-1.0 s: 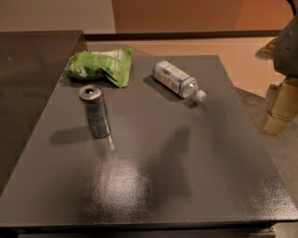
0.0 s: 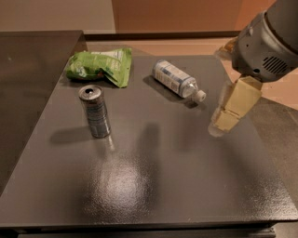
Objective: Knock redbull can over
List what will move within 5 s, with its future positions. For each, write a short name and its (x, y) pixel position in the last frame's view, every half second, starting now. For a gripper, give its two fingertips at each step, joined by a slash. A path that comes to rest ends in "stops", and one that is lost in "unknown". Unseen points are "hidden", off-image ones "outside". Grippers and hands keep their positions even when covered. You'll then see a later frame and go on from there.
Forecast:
blue and silver Red Bull can: (95, 112) (95, 112) (95, 112) (95, 112) (95, 112) (95, 112) (96, 110) (97, 108) (98, 106) (111, 102) (124, 98)
robot gripper: (215, 133)/(216, 54) (169, 136)/(179, 56) (123, 139)/(142, 58) (100, 139)/(124, 65) (89, 139)/(113, 75) (83, 138)/(106, 79) (82, 130)/(101, 83) (84, 119)/(97, 88) (86, 108)/(92, 93) (99, 105)/(104, 91) (113, 101)/(116, 88)

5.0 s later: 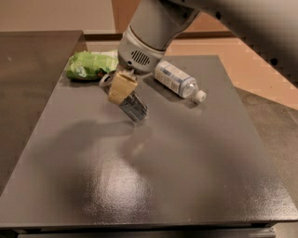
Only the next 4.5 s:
blue and silver Red Bull can: (124, 98) (133, 102) (141, 107) (139, 114) (135, 125) (131, 135) (133, 142) (136, 146) (142, 151) (149, 156)
robot gripper: (113, 101)/(116, 88) (124, 110)/(127, 96) (136, 119)/(137, 103) (136, 130)/(132, 112) (134, 142)/(125, 124) (130, 154)/(119, 135) (137, 167)/(108, 135) (146, 176)/(97, 129) (150, 176)/(94, 122) (152, 171)/(98, 116)

